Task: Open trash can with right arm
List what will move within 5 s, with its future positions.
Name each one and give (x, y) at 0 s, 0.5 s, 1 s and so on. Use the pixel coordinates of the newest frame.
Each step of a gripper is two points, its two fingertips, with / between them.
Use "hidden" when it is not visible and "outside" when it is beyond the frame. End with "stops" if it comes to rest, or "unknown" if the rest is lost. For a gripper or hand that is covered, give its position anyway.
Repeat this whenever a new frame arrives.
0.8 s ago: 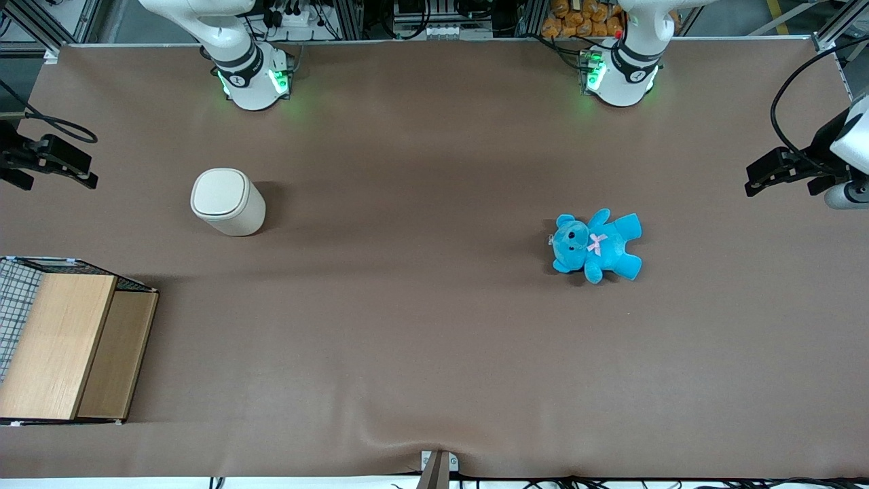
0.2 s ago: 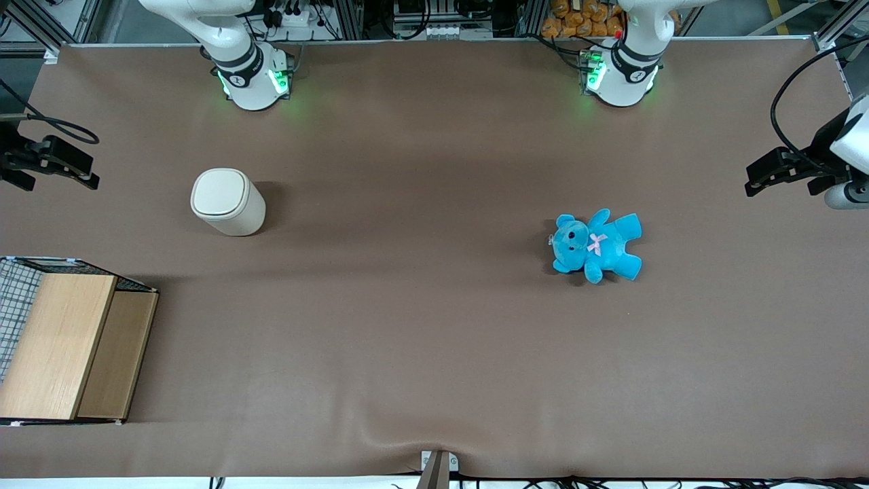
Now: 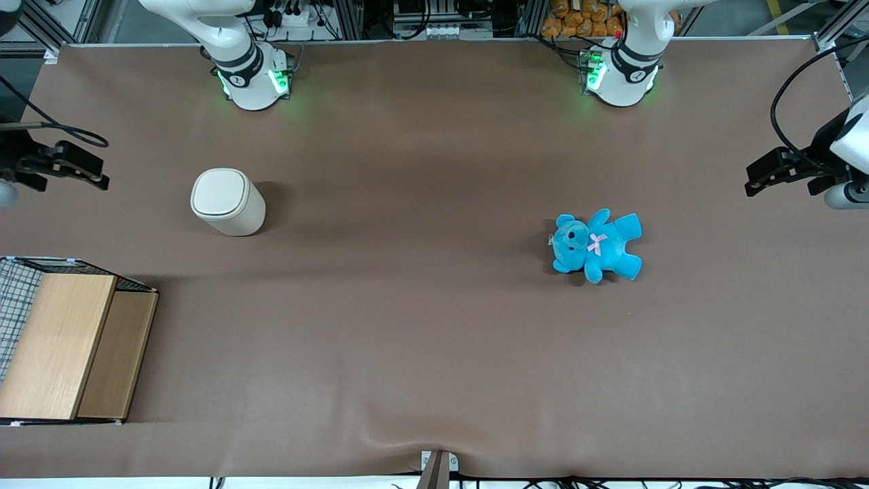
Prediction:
gripper: (48, 186)/(105, 185) (84, 181)/(124, 180) (126, 170)/(133, 170) (152, 177)/(152, 177) (170, 186)/(170, 186) (185, 189)/(185, 189) (194, 191)/(194, 191) (197, 194)/(197, 194) (194, 185)/(194, 185) (176, 172)/(178, 172) (137, 171)/(172, 170)

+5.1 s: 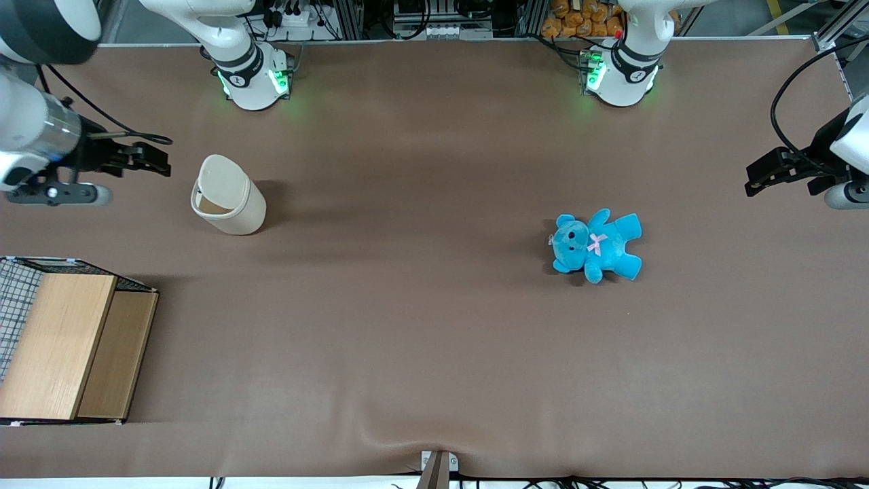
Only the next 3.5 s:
gripper: (123, 173)/(166, 172) (80, 180)/(134, 180) (31, 177)/(88, 176) (14, 153)/(73, 151) (18, 159)/(75, 157) (14, 166)/(71, 165) stops

